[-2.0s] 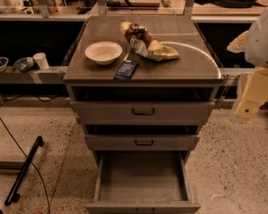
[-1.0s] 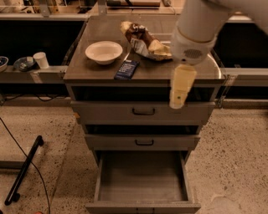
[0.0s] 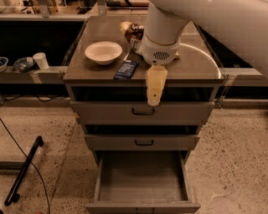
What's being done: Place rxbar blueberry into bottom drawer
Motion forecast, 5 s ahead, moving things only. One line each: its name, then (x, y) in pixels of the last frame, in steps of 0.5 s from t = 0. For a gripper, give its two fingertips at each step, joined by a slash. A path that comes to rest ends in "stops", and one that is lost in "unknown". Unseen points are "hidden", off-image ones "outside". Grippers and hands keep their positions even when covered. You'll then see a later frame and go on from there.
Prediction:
blue rxbar blueberry bar: (126, 70) (126, 70) (126, 70) (126, 70) (126, 70) (126, 70) (126, 70) (126, 70) (125, 70) (122, 72) (124, 75)
robot gripper with yellow fingers: (153, 104)/(154, 44) (134, 90)/(137, 40) (119, 83)/(124, 38) (117, 84)/(122, 42) (119, 85)/(125, 46) (122, 86)/(128, 48) (124, 87)/(130, 50) (124, 85)/(128, 55) (123, 84)/(126, 60) (121, 84)/(123, 63) (124, 85)/(121, 66)

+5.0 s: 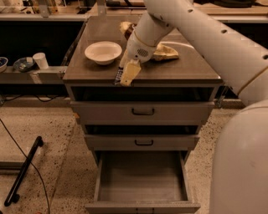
blue rxbar blueberry bar: (124, 75) (124, 85) (121, 103) (121, 113) (132, 132) (144, 150) (145, 150) (153, 160) (160, 172) (157, 173) (152, 174)
robot gripper with yellow fingers: (124, 85)/(121, 66) (125, 95)/(121, 74) (122, 114)/(117, 90) (122, 123)/(117, 101) (132, 143)/(130, 121) (143, 160)/(143, 139) (144, 161)/(144, 140) (152, 169)/(153, 150) (158, 181)/(161, 164) (155, 182)/(158, 165) (151, 182)/(153, 166)

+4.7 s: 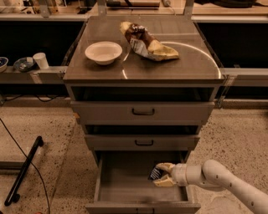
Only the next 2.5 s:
blue rxbar blueberry bar: (156, 174) (151, 174) (149, 173) stops
robot gripper with yellow fingers: (154, 183)/(157, 166) (149, 182)/(152, 166) (148, 181)/(150, 166) (147, 181)/(149, 166) (145, 181)/(148, 166) (145, 181)/(149, 164)

